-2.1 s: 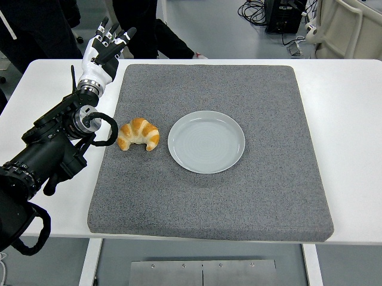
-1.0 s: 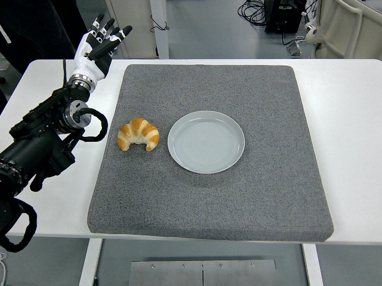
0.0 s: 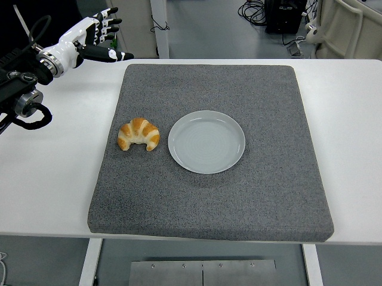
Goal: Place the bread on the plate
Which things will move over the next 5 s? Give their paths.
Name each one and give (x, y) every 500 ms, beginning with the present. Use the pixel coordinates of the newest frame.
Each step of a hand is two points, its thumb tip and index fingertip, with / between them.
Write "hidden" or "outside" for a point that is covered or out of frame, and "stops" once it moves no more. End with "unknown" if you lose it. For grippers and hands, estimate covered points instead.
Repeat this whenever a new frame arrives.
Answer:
golden croissant: (138, 133) (138, 133) (138, 133) (138, 133) (138, 133) (139, 133) (138, 125) (131, 89) (133, 55) (143, 33) (175, 36)
black and white robot hand: (133, 57)/(117, 9) (130, 82)/(126, 30) (133, 118)/(145, 64) (130, 136)/(146, 85) (136, 146)/(153, 102) (140, 144)/(156, 112) (140, 136)/(155, 115) (135, 100)/(147, 79) (138, 67)/(151, 44) (148, 45)/(162, 21) (179, 50)/(195, 24)

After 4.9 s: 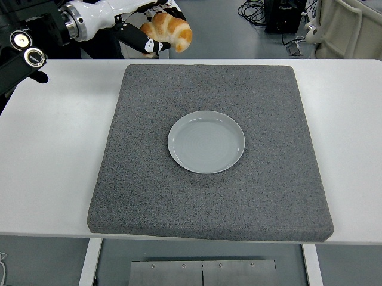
golden croissant: (166, 33) (207, 50) (231, 69) (229, 91) (217, 111) (212, 126) (207, 135) (204, 138) stops
black and white robot hand: (170, 46)/(186, 20) (210, 63)/(229, 38) (233, 83)/(253, 58) (231, 103)/(251, 81) (218, 122)/(236, 104) (214, 135)/(230, 118) (209, 144)/(224, 128) (206, 148)/(221, 132) (208, 143)/(227, 111) (212, 129)/(234, 81) (218, 91)/(222, 37)

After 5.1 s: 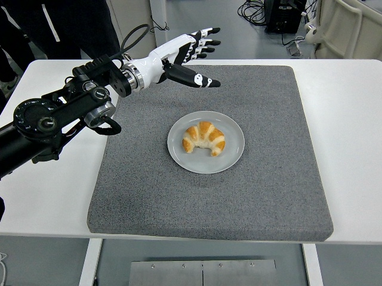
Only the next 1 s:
black and white robot hand: (220, 84)/(220, 29) (182, 46)/(160, 10) (152, 37)/(124, 20)

